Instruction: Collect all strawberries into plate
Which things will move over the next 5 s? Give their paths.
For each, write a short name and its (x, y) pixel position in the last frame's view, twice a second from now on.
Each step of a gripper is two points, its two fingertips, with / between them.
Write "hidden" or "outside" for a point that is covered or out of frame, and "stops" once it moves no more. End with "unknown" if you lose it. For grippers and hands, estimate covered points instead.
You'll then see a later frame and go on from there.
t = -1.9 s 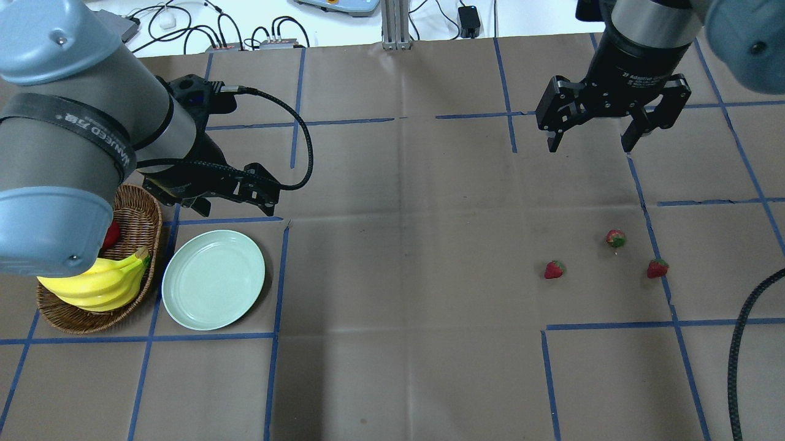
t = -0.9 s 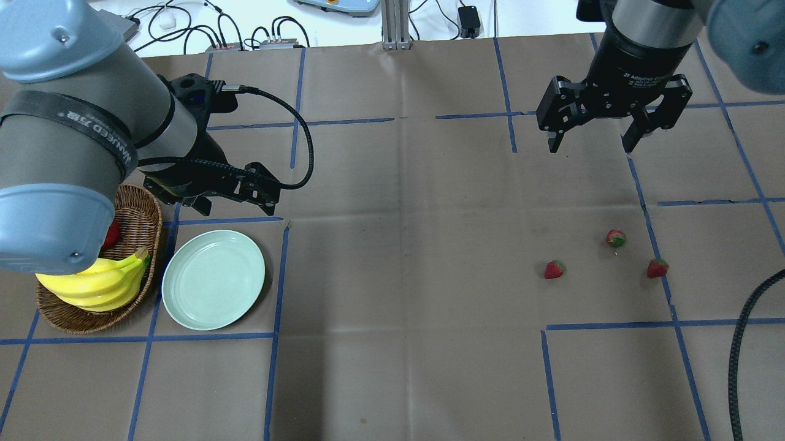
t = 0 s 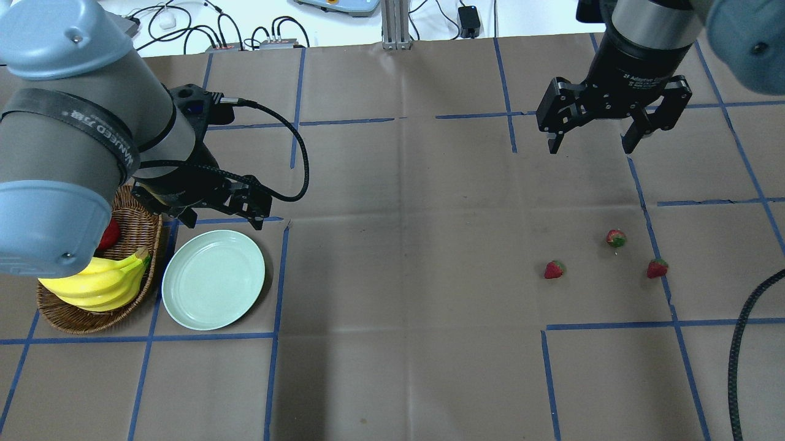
red strawberry: (554, 269) (554, 269) (554, 269) (554, 269) (554, 269) (554, 269) (554, 269) (555, 269) (556, 269) (553, 247) (510, 231)
robot's left gripper: (198, 223)/(259, 224) (203, 229)/(264, 230) (203, 231)/(263, 233) (203, 230)/(263, 233) (205, 230)/(264, 231) (205, 231)/(264, 232) (200, 230)/(260, 231) (202, 238)/(262, 239) (205, 242)/(264, 243) stops
robot's right gripper: (555, 148)/(623, 149) (556, 156)/(624, 158) (564, 180)/(629, 180) (552, 211)/(610, 210) (547, 244)/(598, 243) (543, 265)/(592, 266) (538, 268)/(581, 270) (536, 271)/(576, 273) (545, 272)/(563, 273) (542, 245)/(560, 246) (465, 217)/(482, 218)

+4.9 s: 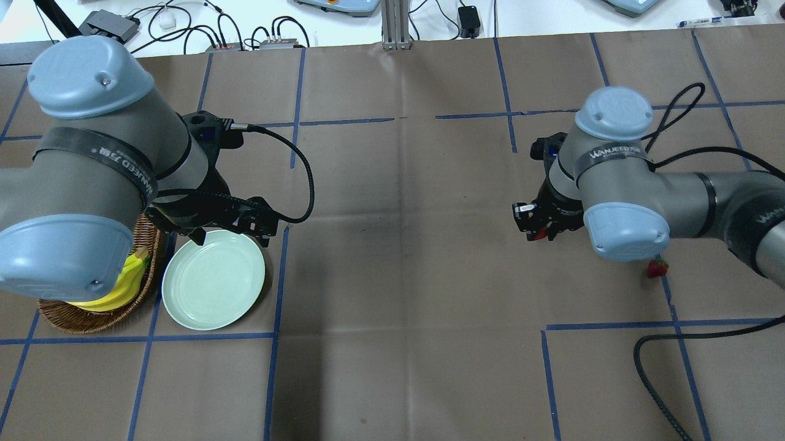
red strawberry: (541, 234) (433, 222) (411, 228) (403, 238) stops
robot's left gripper: (207, 241)/(265, 243) (212, 247)/(269, 248) (215, 248)/(271, 249) (216, 248)/(272, 249) (230, 237)/(284, 236) (285, 220)/(334, 218) (345, 213)/(390, 209) (378, 220)/(421, 218) (377, 242)/(419, 241) (383, 240)/(416, 238) (392, 237)/(406, 236)
robot's right gripper: (491, 220)/(509, 221) (409, 222)/(425, 223) (396, 238)/(413, 239) (398, 220)/(441, 223) (511, 201)/(560, 201) (591, 209)/(639, 208) (587, 232)/(632, 229) (592, 237)/(631, 236) (598, 248)/(628, 247) (610, 242)/(625, 241) (616, 215)/(632, 215)

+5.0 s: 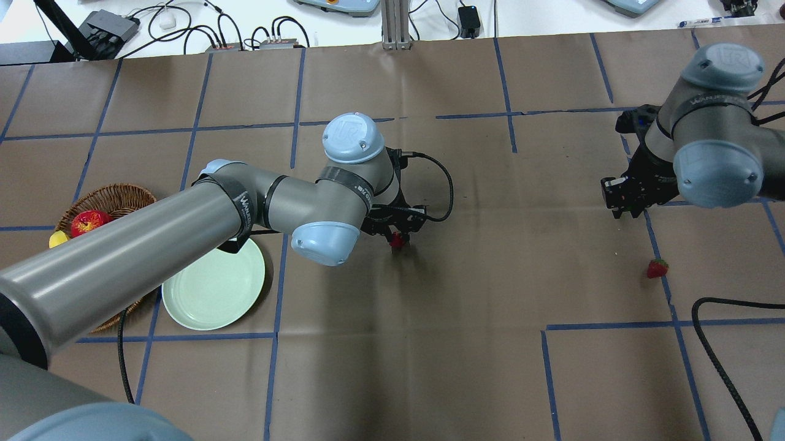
red strawberry: (399, 240) (362, 228) (306, 243) (247, 261) (205, 274) stops
red strawberry: hidden hidden hidden hidden (388, 229) (386, 235) (384, 241) stops
robot's left gripper: (392, 237)/(406, 236) (362, 226)/(377, 226) (271, 238)/(288, 239) (211, 269)/(227, 269) (201, 271)/(215, 272) (193, 267)/(217, 269) (189, 258)/(233, 259) (260, 236)/(306, 234) (339, 224)/(383, 222) (354, 233)/(396, 232) (362, 242)/(402, 240)
robot's right gripper: (616, 215)/(632, 215) (591, 210)/(608, 209) (517, 215)/(533, 215) (405, 226)/(419, 227) (384, 230)/(399, 231) (378, 224)/(420, 228) (451, 220)/(500, 220) (587, 245)/(639, 243) (639, 253)/(691, 249) (635, 251)/(682, 245) (639, 261)/(684, 256)

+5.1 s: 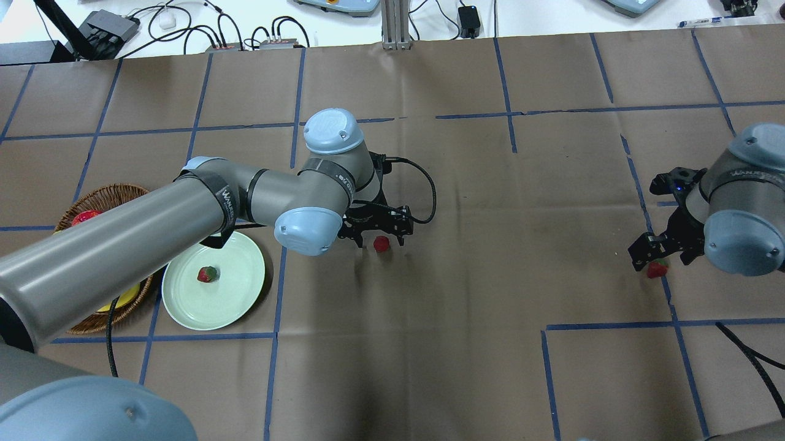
red strawberry: (381, 244) (375, 238) (347, 233) (262, 246) hidden hidden (244, 254) stops
red strawberry: (657, 268) hidden hidden hidden hidden (525, 204) (449, 219) (420, 226) (411, 231) stops
robot's left gripper: (362, 244)/(401, 241) (373, 248)/(390, 247) (344, 233)/(359, 233) (246, 250)/(262, 251) (216, 276)/(231, 277) (209, 275)/(233, 278) (194, 261)/(238, 265) (200, 254)/(244, 257) (208, 248)/(252, 251) (230, 236)/(276, 237) (296, 227)/(342, 222)
robot's right gripper: (638, 266)/(682, 261) (635, 275)/(677, 271) (648, 274)/(664, 272) (663, 242)/(680, 240) (615, 209)/(632, 207) (505, 201)/(521, 200) (426, 224)/(442, 223) (400, 240)/(416, 240) (389, 240)/(425, 239) (419, 215)/(464, 215) (516, 190)/(569, 189)

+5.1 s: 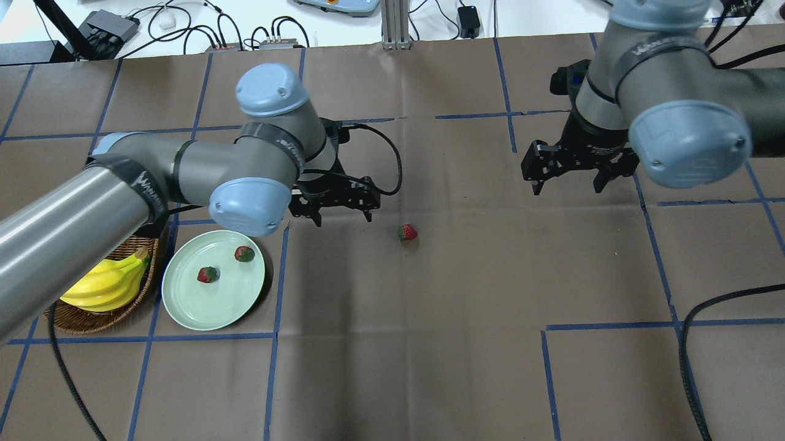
red strawberry: (408, 233) (408, 233) (408, 233) (405, 229) (354, 224) (282, 240) (231, 281) (218, 303) (221, 308) stops
robot's left gripper: (322, 222)/(368, 217) (379, 225)/(423, 222) (384, 236)/(425, 233) (397, 236)/(415, 234) (357, 219)/(376, 219) (248, 250)/(267, 252) (211, 288)/(229, 290) (205, 295)/(233, 298) (176, 263)/(223, 268) (175, 225)/(234, 230) (202, 214)/(263, 226)
robot's right gripper: (538, 188)/(594, 188) (573, 174)/(639, 174) (558, 173)/(626, 170) (558, 169)/(625, 166) (558, 157)/(625, 154) stops

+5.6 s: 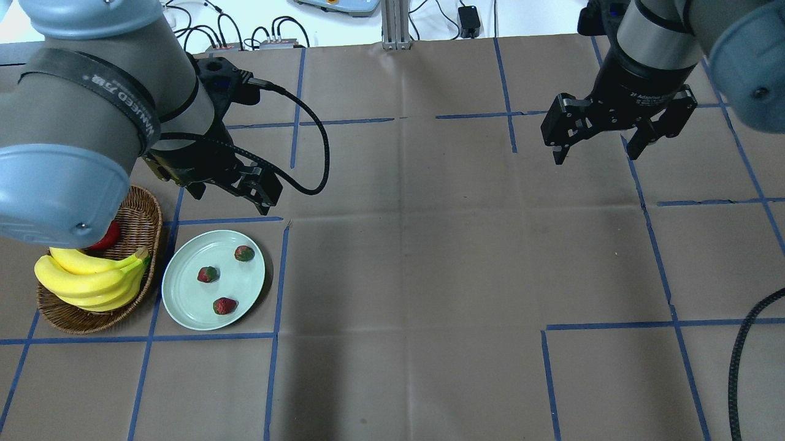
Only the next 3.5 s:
robot's left gripper: (205, 195)/(265, 209) (194, 197)/(256, 204) stops

